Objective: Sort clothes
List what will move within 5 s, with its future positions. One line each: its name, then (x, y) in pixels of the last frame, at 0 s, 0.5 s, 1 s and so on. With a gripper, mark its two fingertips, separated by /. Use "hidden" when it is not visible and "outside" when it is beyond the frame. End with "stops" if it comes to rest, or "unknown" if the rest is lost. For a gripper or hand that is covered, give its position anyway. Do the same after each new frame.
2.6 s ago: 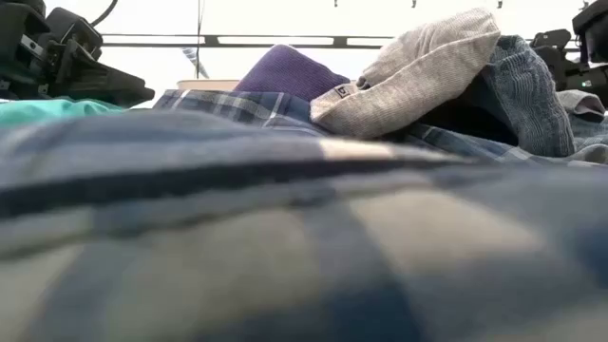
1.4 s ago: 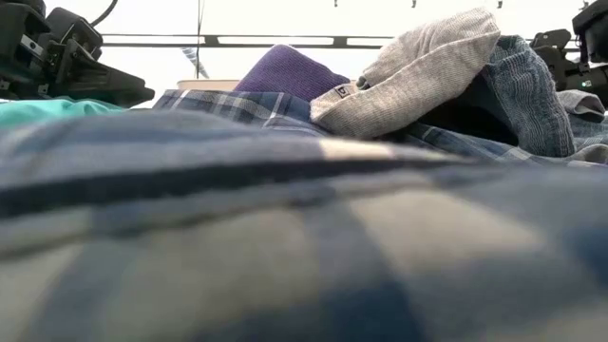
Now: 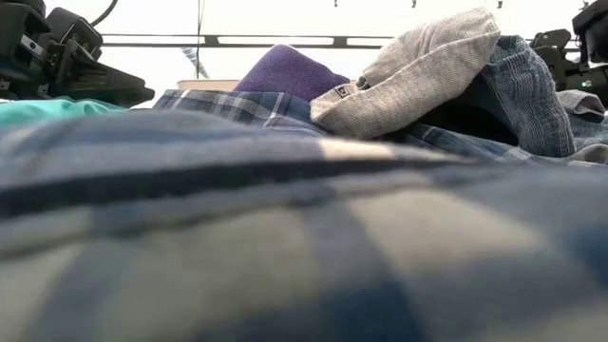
purple sock: (290, 78) (290, 78) (290, 78) (290, 78) (290, 78) (295, 62) (303, 34) (312, 7) hidden hidden hidden
robot's left gripper: (153, 94)/(144, 85) (153, 94)/(144, 85) (155, 50)/(146, 35) outside outside (277, 74)/(266, 59) (271, 101)/(270, 100) outside (312, 19)/(314, 18) (289, 37)/(294, 30) outside

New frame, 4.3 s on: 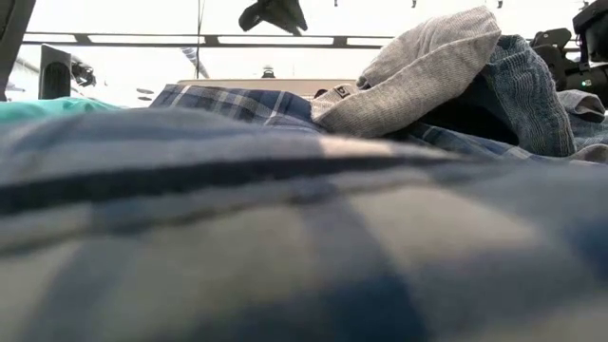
robot's left gripper: (298, 36)/(304, 30) outside (248, 36)/(248, 30) (257, 101)/(258, 98) (227, 160)/(228, 161) (279, 51)/(279, 51) outside (248, 62)/(252, 51) (190, 163)/(191, 164) (263, 43)/(263, 43) (286, 34)/(287, 34)

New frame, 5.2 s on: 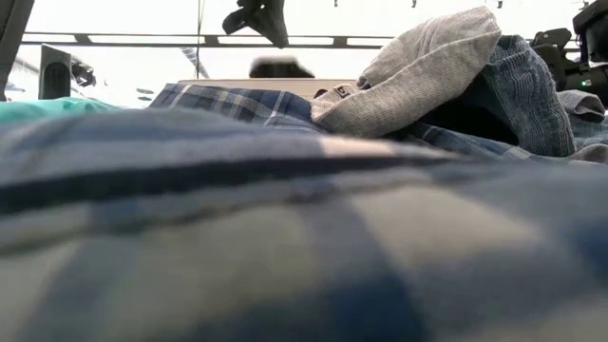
black sock with gray patch: hidden hidden hidden hidden hidden (131, 68) (266, 58) hidden hidden hidden hidden
robot's left gripper: (282, 47)/(287, 45) (282, 4)/outside (198, 35)/(200, 27) (78, 151)/(74, 146) (16, 182)/(16, 182) (158, 35)/(158, 35) (284, 37)/(284, 37) (279, 73)/(282, 71) (281, 32)/(285, 25) (230, 30)/(230, 18) (219, 80)/(217, 67)
robot's right gripper: (459, 113)/(459, 120) (459, 112)/(459, 119) (459, 112)/(459, 119) (459, 112)/(459, 119) (459, 112)/(459, 119) (459, 112)/(459, 119) (459, 112)/(459, 119) (459, 112)/(459, 119) (459, 111)/(459, 118) (458, 102)/(459, 114) (462, 70)/(458, 86)

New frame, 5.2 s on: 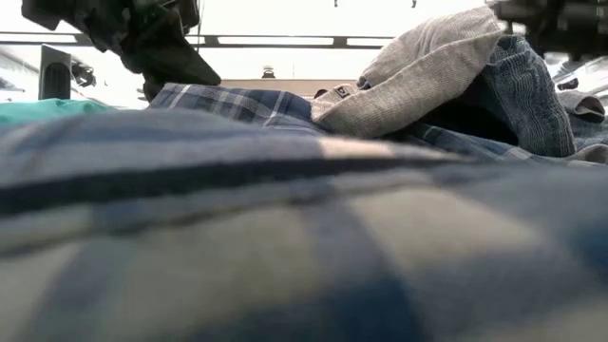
light gray sock: (411, 76) (407, 78) (403, 80) (399, 82) (382, 66) (319, 37) hidden hidden hidden hidden hidden
robot's left gripper: (220, 94)/(219, 83) (206, 89)/(204, 77) (191, 77)/(186, 62) (192, 71)/(187, 54) (192, 71)/(187, 54) (199, 56)/(194, 39) (202, 51)/(196, 36) (202, 51)/(196, 36) (202, 51)/(196, 35) (203, 49)/(197, 33) (203, 47)/(198, 30)
robot's right gripper: (468, 14)/(459, 32) (398, 27)/(391, 37) (400, 76)/(393, 90) (333, 117)/(331, 126) (316, 28)/(316, 28) outside (321, 4)/(323, 6) (355, 15)/(360, 23) (497, 11)/(487, 32) outside outside

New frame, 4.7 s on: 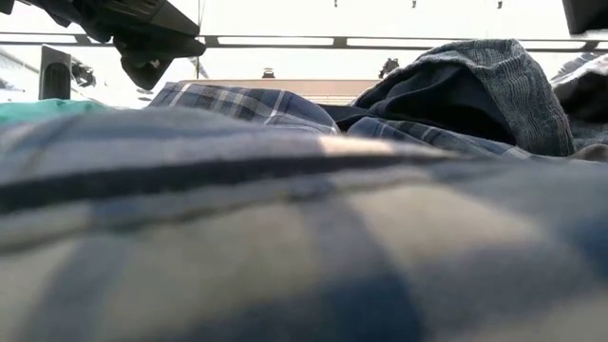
plain gray garment: (578, 106) (578, 106) (578, 106) (578, 106) (578, 106) (578, 106) (578, 106) (576, 107) (566, 113) (501, 77) (430, 47)
robot's right gripper: outside outside outside outside (327, 64)/(330, 67) (379, 34)/(384, 43) outside/(458, 0) (512, 30)/(503, 42) (514, 123)/(508, 127) (467, 79)/(467, 79) outside

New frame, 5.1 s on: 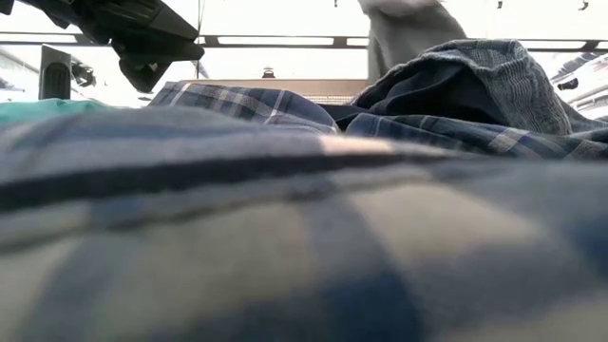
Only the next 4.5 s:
plain gray garment: (418, 46) (319, 40) (296, 78) (295, 82) (295, 83) (295, 83) (295, 83) (290, 83) (271, 79) (264, 55)
robot's right gripper: outside outside (317, 23)/(317, 23) (313, 94)/(317, 98) (355, 26)/(360, 36) outside (386, 36)/(391, 48) (330, 109)/(341, 121) (255, 112)/(257, 113) outside

